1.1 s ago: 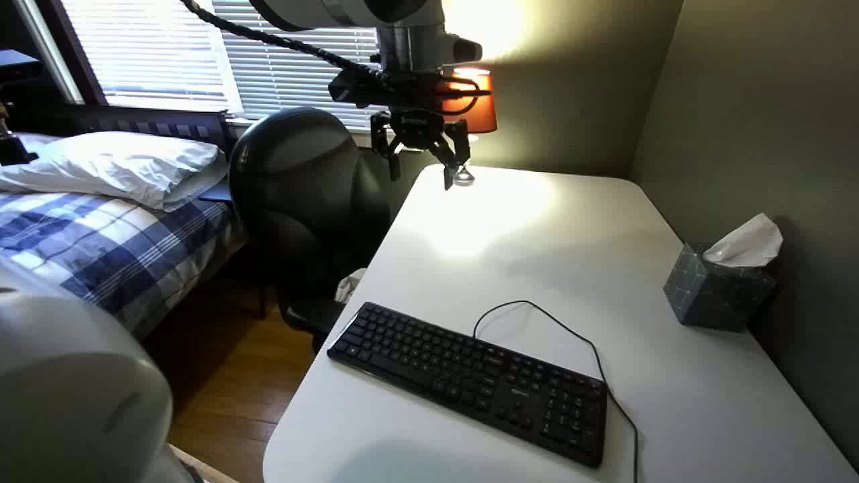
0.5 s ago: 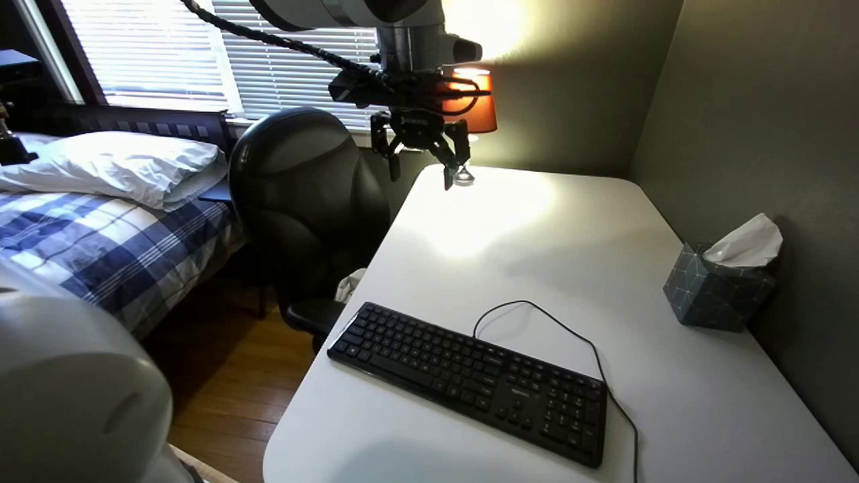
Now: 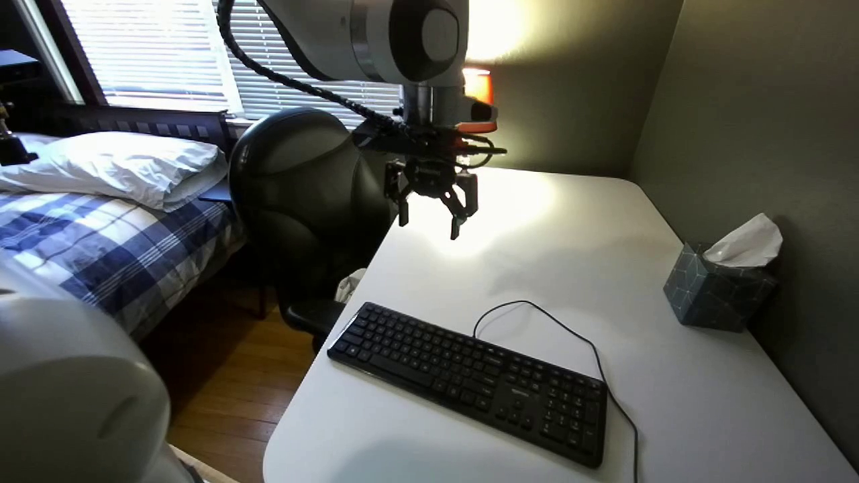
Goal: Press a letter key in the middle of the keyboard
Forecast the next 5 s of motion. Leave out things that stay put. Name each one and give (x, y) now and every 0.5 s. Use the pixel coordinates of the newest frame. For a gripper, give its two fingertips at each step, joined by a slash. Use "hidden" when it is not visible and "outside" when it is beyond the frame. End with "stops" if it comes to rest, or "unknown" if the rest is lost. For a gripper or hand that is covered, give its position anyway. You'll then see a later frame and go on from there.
gripper: (455, 238)/(407, 226) (454, 292)/(406, 277) (456, 320)/(418, 309) (446, 331)/(435, 329) (443, 337)/(442, 336) (441, 342)/(441, 342) (441, 347)/(440, 347) (443, 350)/(442, 350) (445, 355)/(444, 355) stops

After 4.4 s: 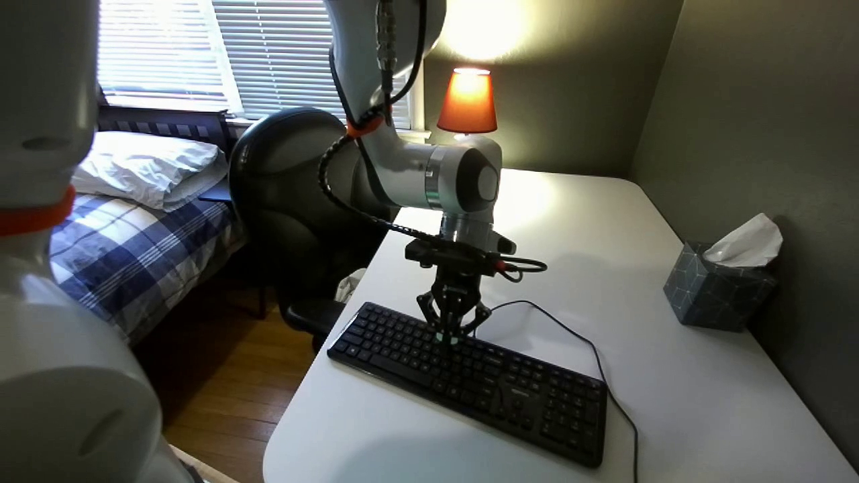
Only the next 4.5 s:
gripper: (447, 357)/(447, 357) (449, 356)/(449, 356) (450, 355)/(450, 355) (450, 355)/(450, 355) (450, 355)/(450, 355) (450, 355)/(450, 355) (451, 353)/(451, 353) (457, 349)/(449, 347) (474, 340)/(438, 331) (478, 329)/(431, 317)

